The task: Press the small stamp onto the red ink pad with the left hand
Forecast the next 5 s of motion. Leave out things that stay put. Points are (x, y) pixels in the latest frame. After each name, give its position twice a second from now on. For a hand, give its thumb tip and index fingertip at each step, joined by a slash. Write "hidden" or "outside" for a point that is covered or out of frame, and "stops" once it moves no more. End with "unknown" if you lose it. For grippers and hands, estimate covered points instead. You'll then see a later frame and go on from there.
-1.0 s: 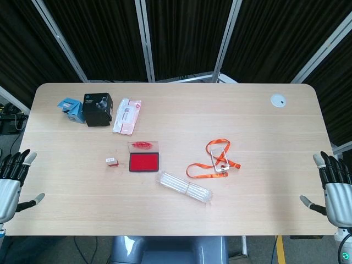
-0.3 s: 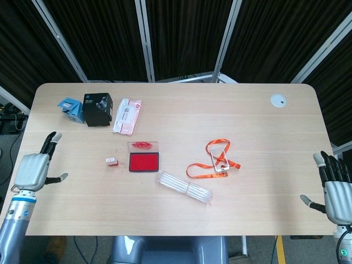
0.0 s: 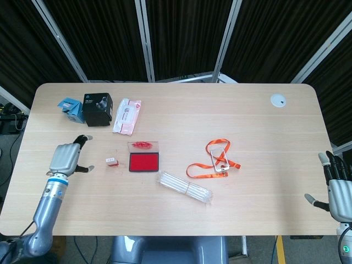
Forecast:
small white and red stamp: (112, 162) (112, 162) (112, 162) (113, 162) (113, 162) (113, 162) (113, 162) (114, 160) (133, 158) (140, 161) (140, 161)
left robot hand: (93, 167)/(91, 137) (106, 164)/(105, 148) (109, 161)/(110, 151) (111, 162)/(111, 152) (112, 163)/(113, 154) (112, 163)/(113, 156) (112, 163)/(112, 157) (113, 162)/(113, 155) (132, 160)/(133, 153) (139, 162)/(140, 156) (140, 162)/(140, 156)
right robot hand: (306, 195)/(320, 154) (309, 195)/(324, 154) (309, 195)/(324, 154) (310, 195)/(325, 154) (310, 194)/(325, 154) (310, 194)/(326, 153) (310, 194)/(326, 153) (310, 194)/(326, 153) (312, 193)/(328, 152) (315, 192)/(331, 152) (316, 191)/(333, 152)

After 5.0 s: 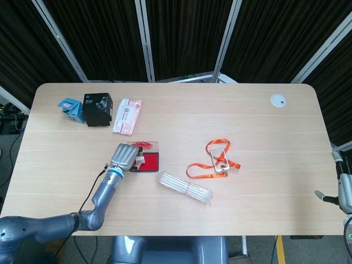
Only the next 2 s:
small white and red stamp: (140, 161) (136, 157) (121, 155) (113, 157) (114, 160)
left robot hand: (140, 162)/(140, 156) (135, 159)/(136, 152) (120, 157)/(120, 150) (111, 159)/(112, 152) (112, 162)/(113, 154)

